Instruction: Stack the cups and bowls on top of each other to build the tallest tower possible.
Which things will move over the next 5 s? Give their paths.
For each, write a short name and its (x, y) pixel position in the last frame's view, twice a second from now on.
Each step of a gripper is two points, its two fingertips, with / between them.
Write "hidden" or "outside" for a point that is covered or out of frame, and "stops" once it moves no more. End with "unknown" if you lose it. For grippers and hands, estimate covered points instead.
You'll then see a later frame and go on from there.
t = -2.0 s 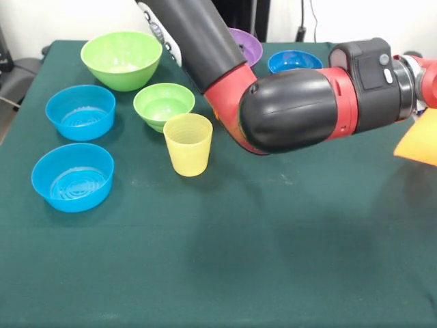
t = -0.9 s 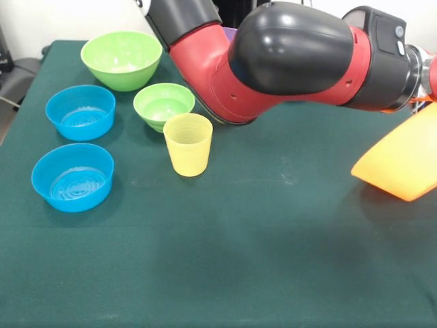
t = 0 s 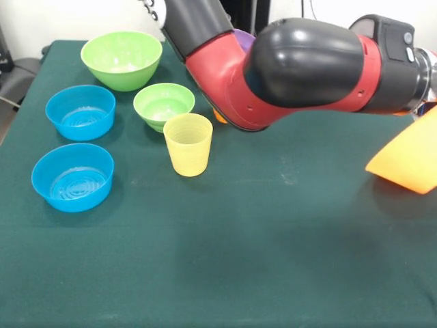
large orange bowl: (417, 149) (424, 159) (426, 159) (414, 150) (395, 144) (372, 118) (347, 102) (339, 95) (352, 76) (369, 69) (393, 73)
gripper: outside outside outside outside outside (420, 69)/(420, 69) (399, 70)/(399, 70) (398, 63)/(398, 63) (413, 37)/(413, 37) (429, 34)/(429, 34) outside

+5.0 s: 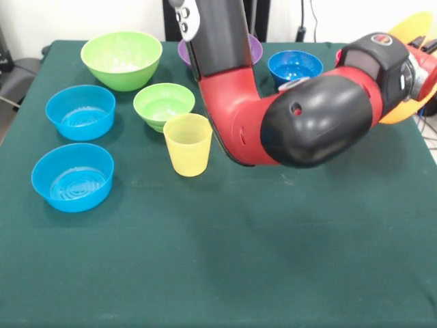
large orange bowl: (392, 72) (406, 74) (400, 123) (403, 135) (406, 155) (400, 152) (380, 171) (361, 203) (350, 206) (335, 207) (314, 212)
gripper: (435, 44)/(435, 44) outside outside outside outside outside outside outside (430, 199)/(430, 199) (415, 196)/(415, 196) (386, 182)/(383, 182)

